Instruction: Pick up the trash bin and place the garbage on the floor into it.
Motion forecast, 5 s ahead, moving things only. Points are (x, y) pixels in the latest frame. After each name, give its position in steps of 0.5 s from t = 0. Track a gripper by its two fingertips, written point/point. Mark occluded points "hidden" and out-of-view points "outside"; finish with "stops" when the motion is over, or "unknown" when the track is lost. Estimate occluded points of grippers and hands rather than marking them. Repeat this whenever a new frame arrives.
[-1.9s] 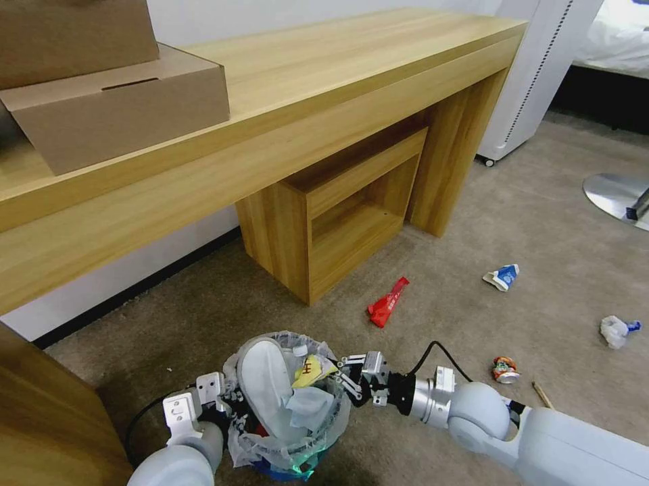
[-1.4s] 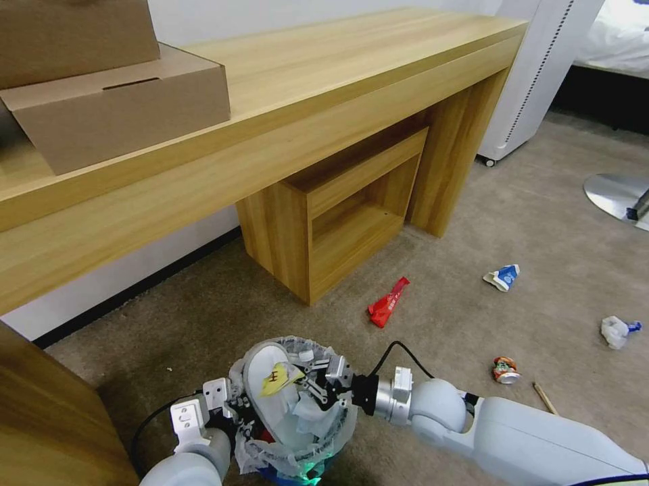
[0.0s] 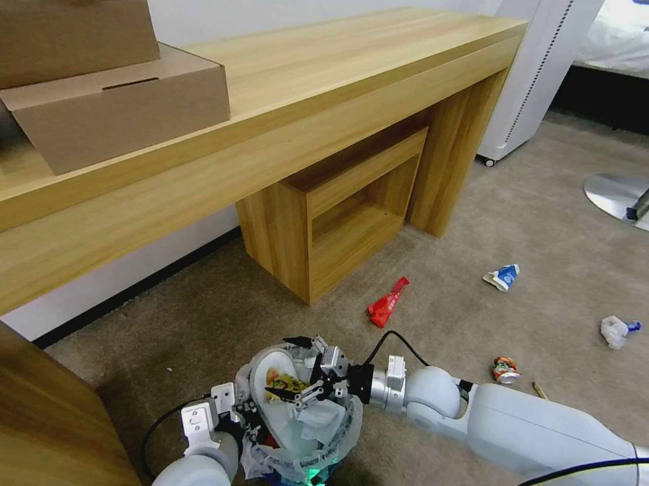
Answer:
yellow snack wrapper: (285, 386) (282, 416) (279, 439) (278, 435) (280, 432) (283, 433) stops
red plastic wrapper: (386, 303) (386, 303) (386, 303) (386, 303) (386, 303) (386, 303) (384, 302) (382, 302) (365, 300) (353, 298) (354, 311)
crushed orange can: (505, 370) hidden hidden (505, 370) (505, 370) (504, 369) (502, 368) (500, 367) (482, 357) (469, 350) (475, 368)
robot's left gripper: (251, 401)/(251, 401) (248, 400)/(248, 400) (249, 399)/(249, 399) (251, 393)/(251, 393) (253, 389)/(253, 389) (255, 389)/(255, 389) (254, 387)/(254, 387) (256, 388)/(256, 388) (259, 393)/(259, 393) stops
robot's right gripper: (286, 340)/(269, 388) (281, 345)/(266, 396) (307, 272)/(283, 310) (426, 234)/(387, 252) (524, 256)/(473, 266) (601, 278)/(538, 280) (638, 310)/(569, 302) outside/(579, 316) (642, 329)/(573, 316) (630, 311)/(562, 302) (575, 291)/(514, 288)

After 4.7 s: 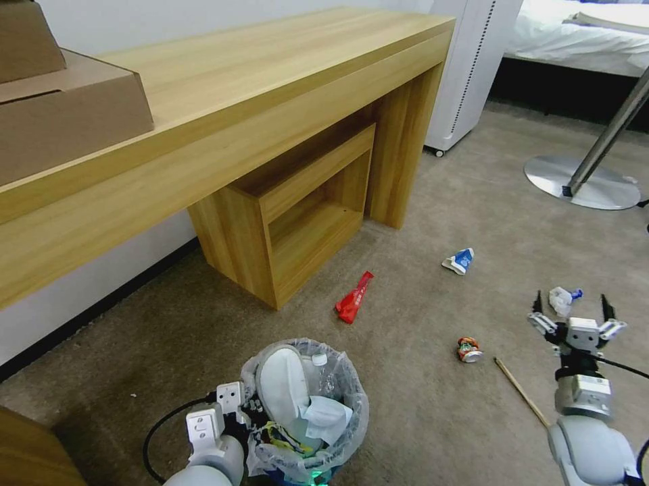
trash bin with plastic liner: (305, 411) (304, 410) (302, 410) (300, 409) (303, 415) (305, 422) (309, 425) (316, 423) (296, 425) (274, 422) (264, 420)
yellow snack wrapper: (286, 437) (285, 437) (284, 436) (283, 435) (282, 445) (281, 455) (285, 460) (294, 458) (271, 458) (252, 454) (245, 450)
red plastic wrapper: (353, 298) (356, 319) (358, 341) (361, 362) (361, 367) (360, 372) stops
crushed orange can: (469, 349) (480, 380) (491, 411) (502, 441) (504, 446) (507, 450) stops
robot's left gripper: (256, 395)/(256, 395) (254, 397)/(254, 397) (255, 396)/(255, 396) (250, 393)/(251, 393) (251, 400)/(251, 400) (251, 407)/(251, 407) (250, 407)/(250, 407) (262, 412)/(262, 412) (253, 417)/(253, 416) (219, 418)/(220, 418) (209, 418)/(209, 418)
robot's right gripper: (612, 299)/(546, 293) (558, 288)/(500, 288) (545, 289)/(489, 289) (547, 289)/(490, 289) (548, 290)/(491, 291) (552, 287)/(495, 288) (566, 287)/(508, 291) (585, 337)/(530, 333) (554, 348)/(505, 349) (473, 322)/(436, 336) (441, 310)/(409, 327)

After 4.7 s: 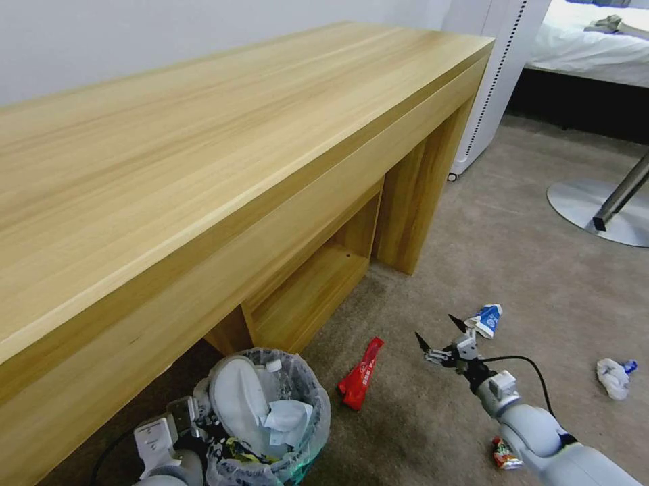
trash bin with plastic liner: (265, 420) (263, 420) (268, 420) (272, 421) (275, 424) (278, 429) (280, 429) (283, 430) (283, 426) (283, 420) (288, 421)
yellow snack wrapper: (246, 452) (244, 449) (249, 450) (253, 453) (254, 457) (257, 462) (259, 463) (261, 464) (262, 459) (263, 453) (269, 452)
red plastic wrapper: (360, 375) (360, 375) (360, 375) (360, 375) (360, 375) (358, 375) (358, 374) (351, 370) (354, 362) (361, 345) (352, 319)
robot's left gripper: (213, 417)/(214, 417) (210, 416)/(210, 416) (213, 413)/(214, 413) (218, 418)/(219, 418) (220, 423)/(220, 423) (224, 428)/(224, 428) (227, 430)/(227, 430) (229, 429)/(229, 429) (229, 426)/(229, 426) (231, 417)/(231, 417) (232, 414)/(232, 414)
robot's right gripper: (455, 317)/(420, 333) (423, 327)/(391, 340) (399, 352)/(368, 360) (387, 356)/(356, 366) (374, 360)/(345, 372) (370, 368)/(341, 380) (371, 372)/(341, 384) (359, 373)/(337, 383) (360, 372)/(353, 375) (367, 364)/(367, 364) (370, 323)/(370, 323)

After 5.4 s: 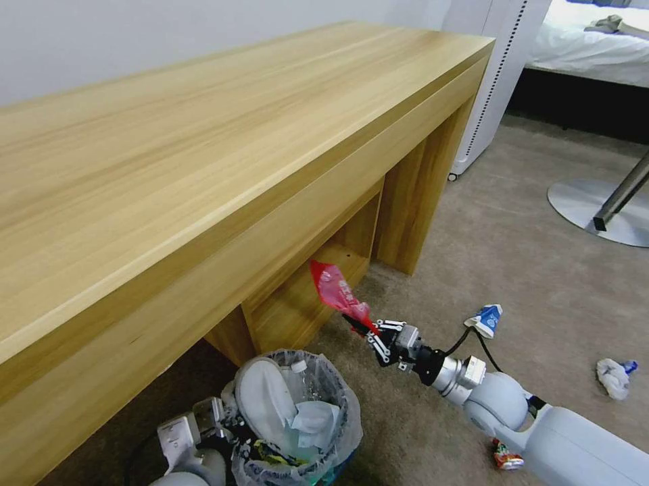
trash bin with plastic liner: (294, 422) (301, 419) (304, 419) (303, 414) (301, 409) (299, 412) (301, 414) (301, 409) (300, 405) (303, 414) (311, 416)
yellow snack wrapper: (274, 453) (282, 448) (283, 446) (282, 439) (280, 434) (280, 437) (283, 439) (282, 433) (279, 430) (281, 442) (286, 443)
red plastic wrapper: (342, 297) (307, 319) (277, 339) (272, 357) (270, 374) (274, 378) (278, 371) (282, 389) (286, 389) (293, 399) (302, 401)
robot's left gripper: (240, 418)/(240, 417) (249, 414)/(250, 413) (252, 412)/(252, 412) (253, 405)/(253, 405) (252, 402)/(253, 402) (251, 404)/(251, 404) (253, 406)/(253, 406) (253, 404)/(254, 404) (250, 399)/(250, 399) (252, 405)/(252, 405) (259, 404)/(260, 404)
robot's right gripper: (348, 315)/(348, 315) (314, 339)/(314, 339) (286, 360)/(285, 360) (281, 376)/(281, 377) (277, 397)/(277, 397) (280, 401)/(279, 404) (287, 357)/(272, 388) (294, 338)/(269, 384) (309, 303)/(281, 345) (378, 263)/(342, 288) (467, 260)/(422, 273)

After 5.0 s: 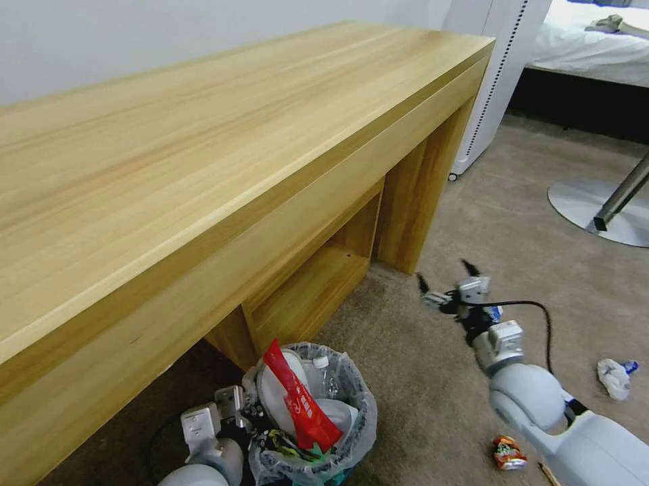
trash bin with plastic liner: (311, 416) (317, 416) (321, 420) (323, 424) (321, 425) (322, 425) (322, 425) (322, 425) (319, 424) (314, 427) (311, 428)
yellow snack wrapper: (286, 443) (289, 444) (292, 450) (293, 454) (292, 456) (292, 456) (292, 456) (292, 455) (289, 456) (284, 460) (283, 463)
red plastic wrapper: (302, 401) (310, 404) (314, 410) (315, 414) (314, 416) (315, 416) (315, 416) (315, 417) (312, 417) (307, 421) (306, 423)
crushed orange can: (508, 453) (508, 453) (506, 451) (480, 432) (441, 404) (424, 396) (408, 389) stops
robot's left gripper: (259, 404)/(260, 404) (267, 402)/(267, 402) (270, 410)/(270, 410) (270, 411)/(270, 411) (269, 413)/(269, 413) (270, 415)/(270, 415) (270, 414)/(270, 414) (269, 414)/(269, 413) (266, 412)/(266, 412) (259, 418)/(260, 418) (259, 422)/(259, 422)
robot's right gripper: (467, 260)/(422, 273) (517, 278)/(466, 281) (515, 288)/(464, 291) (511, 288)/(461, 292) (508, 284)/(458, 289) (508, 281)/(459, 285) (522, 277)/(471, 279) (533, 283)/(482, 282) (503, 282)/(456, 287) (459, 294)/(421, 304) (457, 340)/(423, 347)

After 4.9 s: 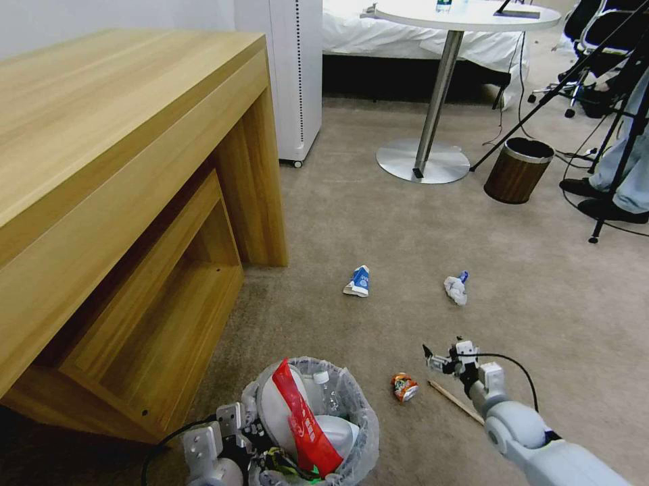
yellow snack wrapper: (283, 463) (283, 465) (282, 468) (282, 469) (284, 469) (285, 457) (289, 449) (287, 452) stops
robot's left gripper: (258, 421)/(259, 421) (259, 425)/(260, 425) (257, 431)/(257, 431) (257, 431)/(257, 431) (258, 430)/(258, 430) (261, 420)/(261, 420) (264, 410)/(264, 410) (263, 415)/(263, 415) (265, 415)/(266, 415) stops
robot's right gripper: (458, 333)/(424, 340) (445, 344)/(412, 352) (421, 352)/(390, 362) (415, 364)/(384, 375) (424, 371)/(393, 382) (421, 371)/(394, 381) (414, 371)/(399, 377) (410, 370)/(395, 375) (411, 355)/(408, 356) (412, 357)/(404, 360) (432, 374)/(406, 384)

